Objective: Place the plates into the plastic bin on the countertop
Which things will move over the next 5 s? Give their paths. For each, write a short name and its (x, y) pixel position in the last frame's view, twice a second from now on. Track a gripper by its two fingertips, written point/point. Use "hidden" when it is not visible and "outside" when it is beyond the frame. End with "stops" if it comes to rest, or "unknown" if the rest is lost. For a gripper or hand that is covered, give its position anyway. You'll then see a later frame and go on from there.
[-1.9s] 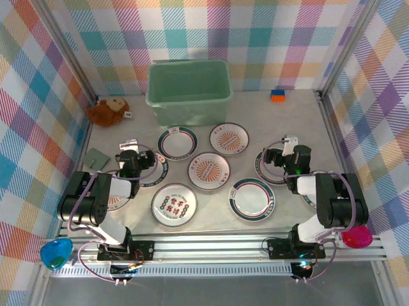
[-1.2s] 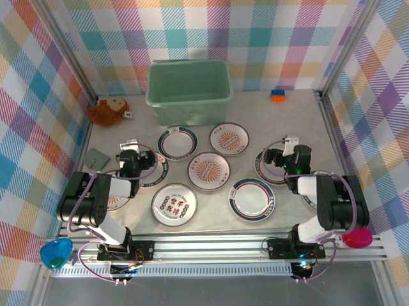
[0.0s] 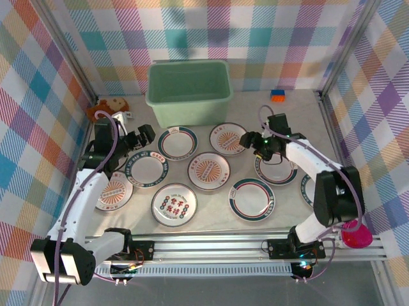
green plastic bin: (190, 93) (190, 93) (190, 93) (190, 93) (190, 93) (190, 93) (190, 93) (190, 93) (207, 97) (226, 103) (238, 112)
orange sunburst plate: (229, 139) (229, 139) (229, 139) (229, 139) (227, 138) (234, 133) (239, 109) (238, 73) (236, 77) (242, 80) (242, 86)
robot's left gripper: (130, 139)/(151, 131) (132, 140)/(152, 132) (131, 143)/(152, 134) (132, 138)/(153, 129) (133, 128)/(154, 119) (132, 124)/(153, 115) (131, 109)/(150, 99) (147, 103)/(161, 96) (166, 106)/(174, 103) (185, 108)/(192, 105) (199, 122)/(205, 118)
robot's right gripper: (242, 144)/(254, 152) (239, 149)/(251, 158) (235, 149)/(246, 157) (238, 149)/(244, 154) (240, 148)/(242, 150) (248, 140)/(249, 141) (264, 119)/(264, 119) (258, 83)/(258, 83) (252, 86)/(253, 86) (262, 87)/(262, 87) (264, 90)/(264, 90)

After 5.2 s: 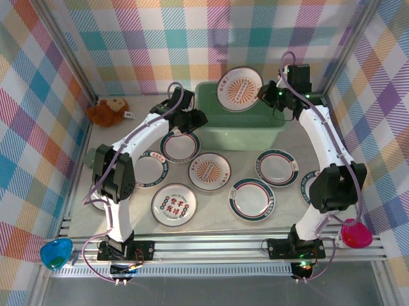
green plastic bin: (240, 115) (239, 116) (238, 116) (233, 116) (232, 116) (232, 116) (233, 116) stops
orange sunburst plate: (240, 89) (233, 97) (220, 108) (215, 121) (216, 126) (217, 129) stops
plate with green and red rim: (180, 146) (180, 146) (179, 146) (176, 143) (176, 143) (176, 143) (178, 143) (179, 143) (180, 142) (173, 135) (165, 119)
robot's left gripper: (198, 127)/(205, 123) (191, 131)/(206, 122) (168, 114)/(185, 104) (150, 130)/(167, 121) (148, 139)/(166, 131) (147, 137)/(165, 131) (149, 143)/(164, 139) (159, 146)/(167, 143) (162, 144)/(163, 143) (158, 134)/(158, 133) (144, 116)/(144, 116)
robot's right gripper: (259, 94)/(259, 94) (252, 100)/(252, 100) (238, 107)/(238, 108) (232, 121)/(232, 121) (231, 125)/(233, 125) (229, 119)/(241, 123) (232, 98)/(250, 102) (240, 114)/(258, 117) (241, 117)/(258, 121) (244, 118)/(263, 121) (239, 117)/(255, 120)

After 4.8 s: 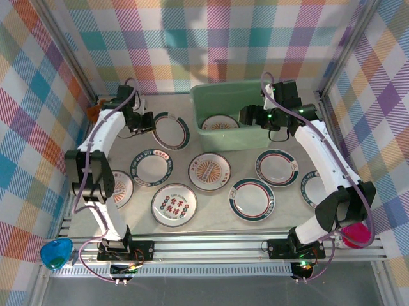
plate with green and red rim: (170, 131) (158, 101) (182, 92) (201, 86) (208, 88) (213, 87) (221, 94) (225, 107) (223, 119) (220, 126) (220, 128)
robot's left gripper: (153, 129)/(153, 129) (138, 106)/(138, 106) (160, 93)/(160, 93) (179, 94)/(179, 94) (185, 94)/(185, 94) (179, 95)/(188, 88) (156, 95)/(166, 86) (151, 106)/(162, 97) (148, 114)/(160, 105) (147, 123)/(159, 115) (145, 132)/(158, 124)
robot's right gripper: (242, 118)/(260, 121) (232, 106)/(246, 109) (224, 94)/(234, 98) (225, 90)/(232, 94) (226, 90)/(229, 92) (228, 93)/(229, 94) (247, 90)/(248, 90) (242, 108)/(242, 108) (236, 120)/(237, 120) (235, 127)/(235, 127) (233, 126)/(241, 129)

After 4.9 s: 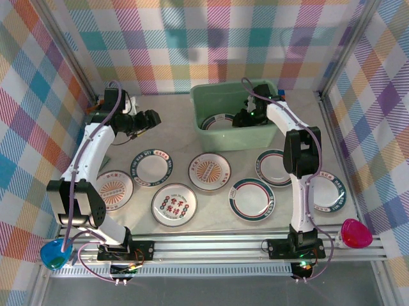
plate with lettered green rim: (151, 168) (151, 168) (151, 168) (151, 168) (152, 168) (154, 168) (158, 167) (163, 165) (166, 161) (163, 147) (161, 133)
robot's left gripper: (145, 130)/(158, 122) (134, 145)/(150, 138) (125, 163)/(142, 155) (125, 167)/(141, 162) (130, 168)/(145, 164) (134, 169)/(148, 165) (140, 169)/(150, 165) (144, 171)/(149, 169) (147, 165)/(148, 164) (144, 155)/(144, 155) (141, 146)/(141, 146)
robot's right gripper: (233, 127)/(240, 129) (231, 116)/(244, 121) (236, 114)/(251, 119) (241, 120)/(258, 123) (241, 115)/(257, 118) (242, 117)/(259, 120) (249, 126)/(266, 129) (254, 131)/(271, 134) (257, 132)/(274, 135) (255, 131)/(272, 134) (250, 129)/(266, 133)

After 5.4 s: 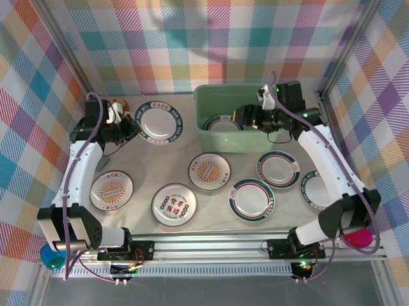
plate with lettered green rim: (158, 122) (179, 106) (199, 89) (205, 87) (215, 88) (230, 97) (229, 113) (224, 123) (222, 127) (224, 128) (226, 128)
robot's left gripper: (140, 129)/(140, 129) (155, 98)/(155, 98) (181, 95)/(181, 95) (185, 96)/(185, 95) (185, 100)/(191, 92) (166, 100)/(175, 92) (163, 108)/(172, 99) (163, 113)/(173, 104) (163, 118)/(173, 110) (162, 138)/(173, 130) (169, 158)/(180, 152)
robot's right gripper: (235, 118)/(249, 123) (223, 95)/(233, 99) (222, 91)/(230, 96) (226, 93)/(228, 94) (228, 94)/(229, 94) (253, 97)/(253, 97) (247, 116)/(248, 116) (241, 124)/(242, 124) (239, 129)/(239, 130) (235, 124)/(247, 131) (241, 99)/(258, 107)

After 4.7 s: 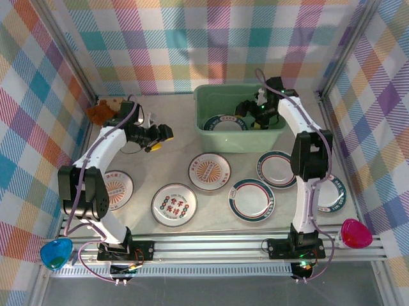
orange sunburst plate: (209, 171) (209, 171) (209, 171) (209, 171) (210, 171) (212, 173) (202, 169) (180, 152) (166, 111) (184, 92) (201, 94)
robot's left gripper: (161, 144)/(173, 136) (175, 164)/(186, 159) (185, 174)/(195, 171) (191, 170)/(199, 167) (191, 171)/(195, 170) (195, 172)/(196, 171) (187, 169)/(188, 169) (163, 156)/(163, 156) (144, 118)/(144, 118) (161, 99)/(161, 99) (183, 103)/(183, 103)
robot's right gripper: (236, 117)/(251, 125) (244, 100)/(260, 108) (249, 115)/(266, 124) (247, 118)/(263, 127) (246, 120)/(262, 128) (247, 121)/(263, 129) (251, 120)/(267, 128) (247, 122)/(263, 131) (239, 110)/(253, 117) (228, 89)/(237, 93) (225, 91)/(234, 94)

